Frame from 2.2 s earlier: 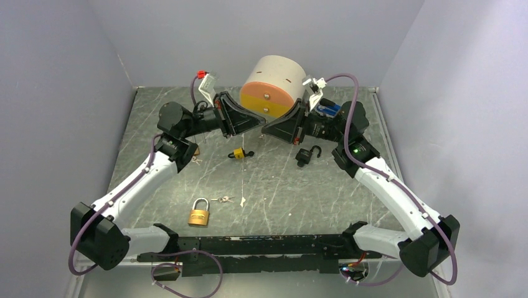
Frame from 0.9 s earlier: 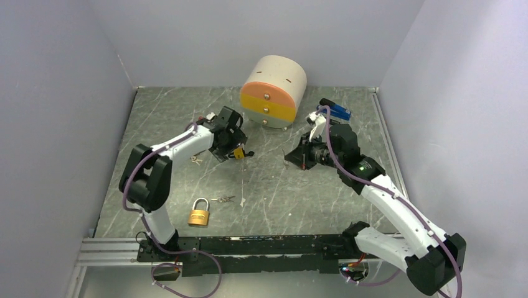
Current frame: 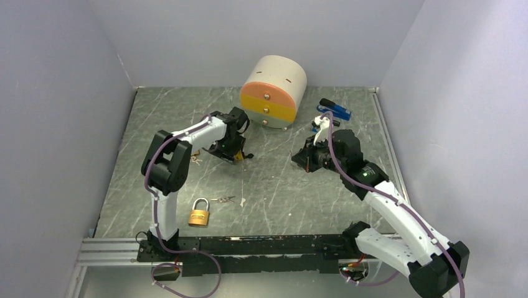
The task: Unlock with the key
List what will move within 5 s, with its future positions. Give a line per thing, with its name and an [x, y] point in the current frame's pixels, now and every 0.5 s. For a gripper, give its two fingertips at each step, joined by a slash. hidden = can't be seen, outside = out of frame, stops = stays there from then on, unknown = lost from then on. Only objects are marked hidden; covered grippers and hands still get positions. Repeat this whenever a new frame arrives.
yellow padlock with black shackle: [238, 155] [241, 152] [253, 137] [261, 127] [261, 128] [232, 164] [229, 169] [230, 169] [230, 170] [232, 169] [235, 167]
small silver key on a ring: [293, 161] [293, 161] [291, 160] [287, 157] [285, 157] [288, 160] [288, 161] [287, 161] [284, 164] [283, 164] [279, 162]
robot's left gripper: [233, 163]/[240, 151] [240, 156]/[242, 152] [255, 132]/[258, 128] [266, 125]/[266, 120] [265, 126]/[266, 121] [229, 166]/[234, 164] [225, 170]/[230, 170] [221, 170]/[242, 169] [225, 172]/[241, 166] [226, 173]/[239, 168] [230, 171]/[240, 167]
robot's right gripper: [293, 157]/[293, 157] [294, 157]/[294, 157] [293, 155]/[293, 155] [288, 153]/[288, 152] [286, 153]/[286, 153] [289, 156]/[289, 156] [289, 157]/[289, 157] [287, 157]/[288, 157] [285, 159]/[285, 159] [284, 159]/[284, 159] [281, 157]/[281, 157]

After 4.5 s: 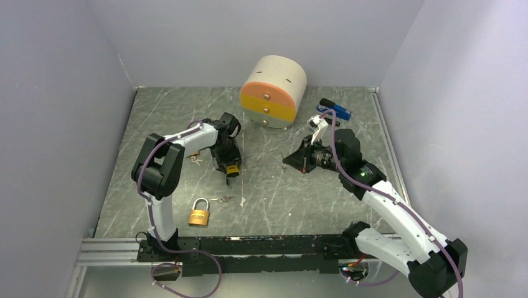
yellow padlock with black shackle: [232, 169] [235, 166] [256, 146] stops
small silver key on a ring: [283, 164] [279, 161] [266, 169] [265, 166] [265, 165] [263, 163] [262, 159] [263, 158] [264, 155] stops
robot's left gripper: [226, 173]/[238, 169] [232, 169]/[242, 166] [256, 149]/[263, 142] [258, 150]/[265, 143] [258, 151]/[265, 144] [257, 151]/[264, 144] [257, 150]/[264, 143] [257, 152]/[263, 144] [257, 152]/[263, 144] [259, 149]/[265, 141] [258, 147]/[264, 139]
robot's right gripper: [284, 159]/[284, 159] [279, 156]/[280, 156] [266, 166]/[266, 166] [265, 162]/[266, 162] [265, 159]/[265, 159] [265, 158]/[265, 158] [263, 156]/[263, 156] [262, 155]/[262, 155] [262, 154]/[263, 154] [265, 147]/[271, 147] [267, 150]/[271, 150]

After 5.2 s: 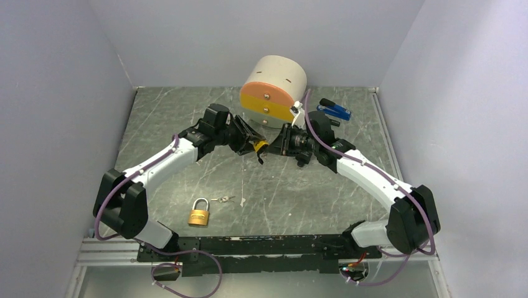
yellow padlock with black shackle: [259, 146] [259, 146] [259, 145] [257, 142] [260, 134] [265, 124] [272, 130] [281, 141] [284, 143] [287, 143] [278, 144]
small silver key on a ring: [266, 153] [266, 153] [264, 153] [263, 149] [265, 142] [267, 135] [270, 146] [276, 160] [280, 160] [282, 163] [271, 161]
robot's left gripper: [258, 147]/[264, 139] [258, 147]/[264, 139] [258, 146]/[263, 138] [258, 146]/[263, 138] [258, 137]/[264, 129] [264, 120]/[268, 115] [279, 127]/[279, 130] [288, 139]/[284, 144] [292, 140]/[287, 146] [293, 141]/[288, 148] [281, 140]/[287, 144]
robot's right gripper: [266, 150]/[268, 150] [265, 148]/[267, 149] [264, 151]/[265, 151] [263, 149]/[263, 149] [263, 141]/[263, 141] [268, 129]/[268, 132] [293, 124]/[296, 122] [292, 122]/[293, 116] [292, 134]/[290, 126] [292, 132]/[292, 131] [301, 139]/[301, 139]

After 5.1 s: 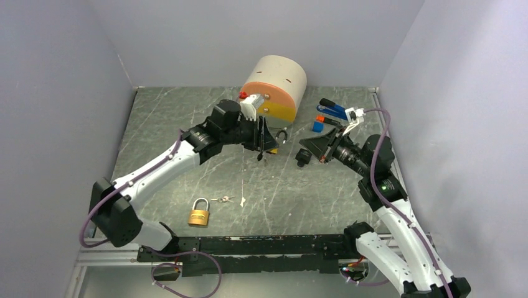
yellow padlock with black shackle: [275, 144] [266, 159] [259, 165] [258, 165] [258, 165] hidden hidden [258, 165] [258, 165] hidden hidden
small silver key on a ring: [266, 160] [262, 168] [260, 174] [260, 174] [260, 174] hidden hidden hidden hidden hidden hidden
bunch of silver keys: [223, 199] [223, 199] [223, 199] [223, 199] [223, 199] [223, 199] [223, 199] [224, 199] hidden [236, 197] [237, 198]
robot's left gripper: [270, 143]/[278, 145] [263, 157]/[272, 157] [255, 164]/[265, 164] [233, 164]/[255, 159] [204, 205]/[220, 198] [195, 199]/[200, 194] [160, 190]/[166, 180] [153, 192]/[158, 180] [152, 193]/[158, 180] [162, 194]/[169, 181] [182, 195]/[191, 181]
robot's right gripper: [301, 140]/[301, 140] [304, 146]/[313, 148] [304, 150]/[314, 152] [301, 152]/[310, 154] [278, 164]/[286, 164] [236, 189]/[243, 184] [222, 197]/[227, 190] [222, 203]/[227, 195] [225, 201]/[226, 200] [238, 195]/[239, 195] [236, 193]/[241, 188]

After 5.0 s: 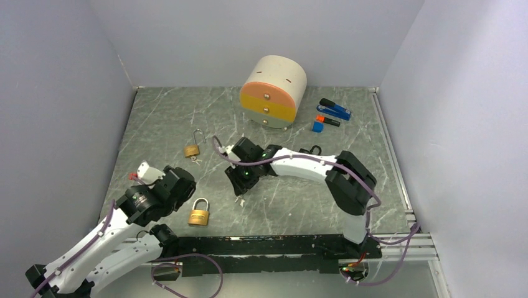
bunch of silver keys: [238, 198] [241, 199] [238, 197] [237, 195] [237, 196] [240, 193] [247, 179] [250, 166] [255, 162] stops
robot's left gripper: [182, 195]/[192, 181] [183, 196]/[193, 182] [189, 200]/[200, 186] [205, 202]/[217, 189] [196, 205]/[208, 192] [193, 206]/[205, 193] [204, 201]/[218, 187] [236, 180]/[248, 169] [258, 162]/[263, 157] [258, 161]/[261, 158] [258, 160]/[259, 160]
robot's right gripper: [236, 195]/[241, 190] [239, 196]/[247, 190] [239, 193]/[241, 192] [241, 187]/[242, 187] [233, 194]/[240, 190] [236, 193]/[237, 192] [241, 184]/[241, 184] [249, 158]/[249, 158] [254, 158]/[255, 158] stops

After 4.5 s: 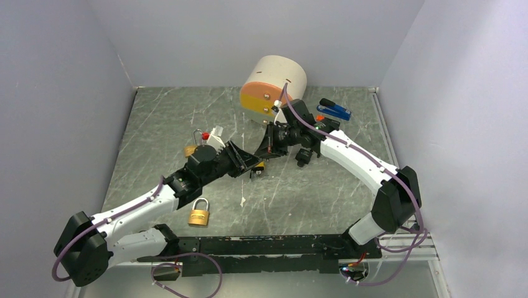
bunch of silver keys: [255, 161] [255, 162] [256, 166] [260, 178] [258, 186] [257, 198] [259, 202] [261, 202] [262, 189] [262, 172] [258, 166]
robot's left gripper: [258, 160]/[261, 158] [258, 160]/[259, 160] [258, 159]/[258, 159] [259, 177]/[259, 177] [255, 191]/[255, 191] [256, 198]/[256, 198] [256, 202]/[256, 202] [255, 203]/[255, 203] [250, 180]/[258, 190] [261, 163]/[265, 165] [262, 159]/[262, 159]
robot's right gripper: [254, 157]/[255, 157] [256, 158]/[256, 158] [258, 152]/[268, 154] [261, 163]/[266, 158] [259, 181]/[260, 177] [259, 195]/[259, 191] [262, 202]/[260, 195] [260, 200]/[260, 200] [263, 184]/[263, 184] [262, 167]/[262, 167] [263, 165]/[264, 162]

